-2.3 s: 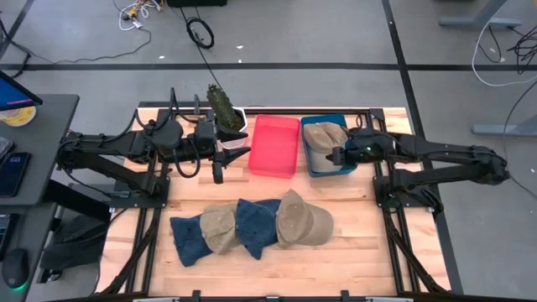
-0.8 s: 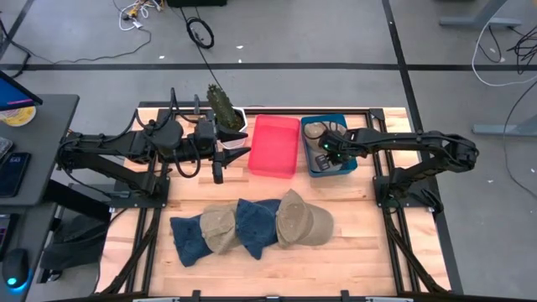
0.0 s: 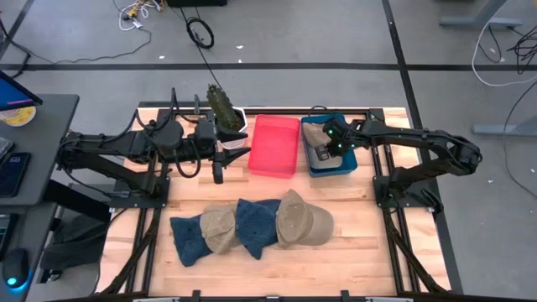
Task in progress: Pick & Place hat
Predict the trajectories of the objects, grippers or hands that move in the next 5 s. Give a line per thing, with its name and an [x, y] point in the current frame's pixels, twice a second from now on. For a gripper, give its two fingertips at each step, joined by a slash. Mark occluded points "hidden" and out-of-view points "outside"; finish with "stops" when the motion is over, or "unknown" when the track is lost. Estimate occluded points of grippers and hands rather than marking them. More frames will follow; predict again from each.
robot's right gripper: [328, 152]/[328, 152] [334, 170]/[334, 170] [332, 171]/[332, 171] [330, 158]/[330, 158] [334, 160]/[335, 159] [332, 166]/[341, 162] [337, 186]/[345, 184] [341, 205]/[350, 201] [332, 232]/[339, 231] [329, 223]/[335, 224] [326, 221]/[330, 222]

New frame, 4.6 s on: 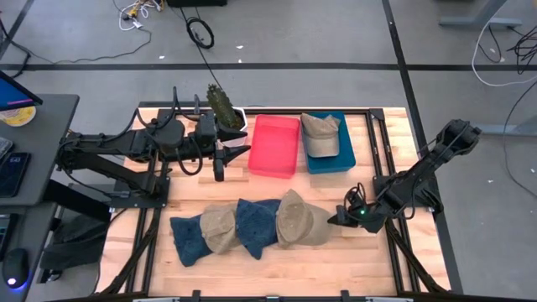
tan baseball cap: [302, 221] [299, 224] [297, 229] [295, 224] [308, 175] [327, 131] [334, 115] [333, 115] [332, 122] stops
robot's right gripper: [328, 222]/[334, 224] [328, 221]/[329, 221] [325, 225]/[325, 225] [328, 220]/[328, 220] [338, 171]/[338, 171] [350, 155]/[350, 155] [363, 132]/[363, 132] [361, 130]/[361, 130] [356, 136]/[356, 136] [353, 141]/[353, 141] [351, 143]/[351, 143]

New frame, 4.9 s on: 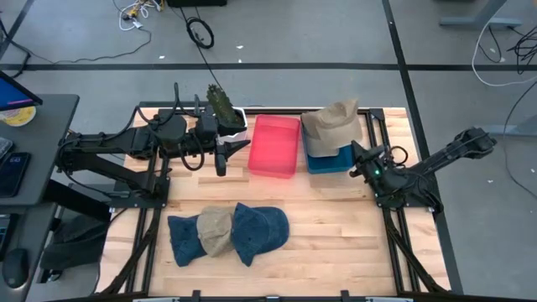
tan baseball cap: [332, 125] [329, 126] [325, 128] [324, 129] [322, 130] [319, 131] [318, 132] [320, 136] stops
robot's left gripper: [247, 129]/[250, 141] [247, 129]/[250, 141] [247, 129]/[250, 141] [248, 134]/[251, 146] [248, 134]/[250, 146] [248, 134]/[251, 146] [248, 134]/[251, 146] [248, 134]/[251, 146] [247, 135]/[250, 147] [244, 142]/[247, 153] [248, 156]/[252, 163]
robot's right gripper: [352, 142]/[352, 142] [346, 143]/[346, 143] [336, 146]/[336, 146] [334, 150]/[334, 150] [331, 152]/[331, 152] [327, 154]/[327, 154] [323, 155]/[323, 157] [321, 156]/[320, 161] [323, 151]/[321, 155] [323, 163]/[319, 161] [297, 186]/[297, 184]

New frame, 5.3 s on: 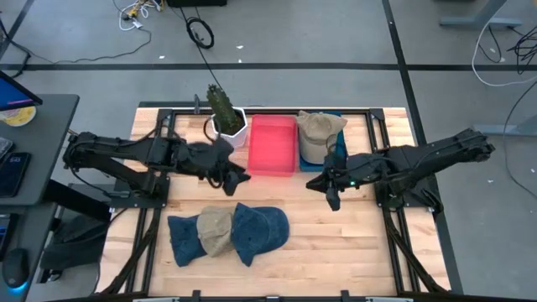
blue baseball cap: [258, 232] [258, 232] [258, 232] [258, 232] [259, 233] [262, 233] [264, 217] [266, 202] [265, 201] [267, 199] [266, 195]
robot's left gripper: [245, 171]/[250, 177] [229, 198]/[237, 202] [228, 207]/[242, 215] [236, 211]/[248, 220] [242, 217]/[248, 222] [246, 218]/[246, 218] [252, 209]/[252, 209] [250, 194]/[250, 194] [249, 192]/[249, 192] [249, 192]/[248, 192] [241, 189]/[241, 189]
robot's right gripper: [306, 187]/[306, 185] [311, 185]/[311, 184] [310, 185]/[310, 183] [310, 186]/[310, 184] [307, 185]/[308, 183] [307, 184]/[307, 182] [306, 180]/[307, 177] [302, 179]/[303, 171] [289, 164]/[288, 159] [294, 178]/[287, 176] [303, 184]/[295, 183]

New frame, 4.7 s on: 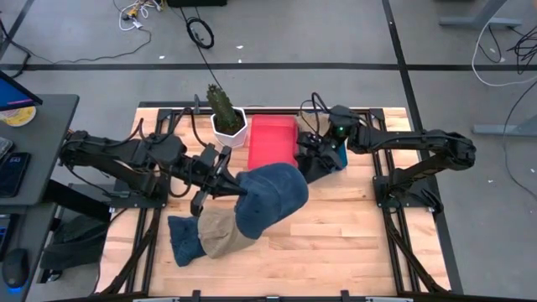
blue baseball cap: [268, 197] [264, 194] [261, 190] [258, 186] [260, 182] [260, 175] [263, 156] [296, 94] [378, 35] [322, 61] [295, 74]
robot's left gripper: [247, 191]/[247, 191] [241, 188]/[241, 188] [241, 186]/[240, 186] [243, 182]/[243, 182] [244, 175]/[244, 176] [246, 166]/[246, 169] [229, 147]/[227, 161] [211, 109]/[215, 121] [215, 97]/[221, 109] [236, 84]/[243, 98] [242, 84]/[249, 106]
robot's right gripper: [303, 184]/[294, 183] [300, 182]/[292, 180] [293, 171]/[285, 168] [289, 169]/[282, 166] [287, 167]/[282, 165] [285, 166]/[285, 166] [296, 158]/[296, 158] [316, 107]/[316, 107] [385, 76]/[385, 76] [347, 96]/[347, 96] [331, 102]/[331, 102]

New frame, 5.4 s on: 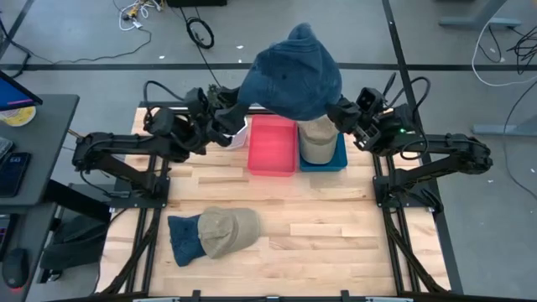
blue baseball cap: [292, 76] [293, 73] [294, 69] [288, 70] [281, 75] [281, 88] [281, 112] [268, 148] [271, 159] [277, 158] [285, 157]
robot's left gripper: [253, 84]/[251, 99] [260, 93]/[255, 112] [262, 94]/[260, 113] [268, 95]/[269, 114] [270, 94]/[271, 105] [272, 103]/[272, 104] [272, 126]/[272, 127] [244, 167]/[243, 168] [255, 171]/[254, 172] [259, 167]/[259, 168] [264, 154]/[262, 160]
robot's right gripper: [326, 104]/[326, 104] [326, 99]/[325, 99] [326, 96]/[326, 96] [320, 97]/[320, 97] [314, 102]/[313, 102] [310, 111]/[305, 108] [321, 132]/[307, 123] [328, 144]/[315, 135] [312, 156]/[299, 148] [314, 165]/[303, 159] [312, 166]/[312, 165]

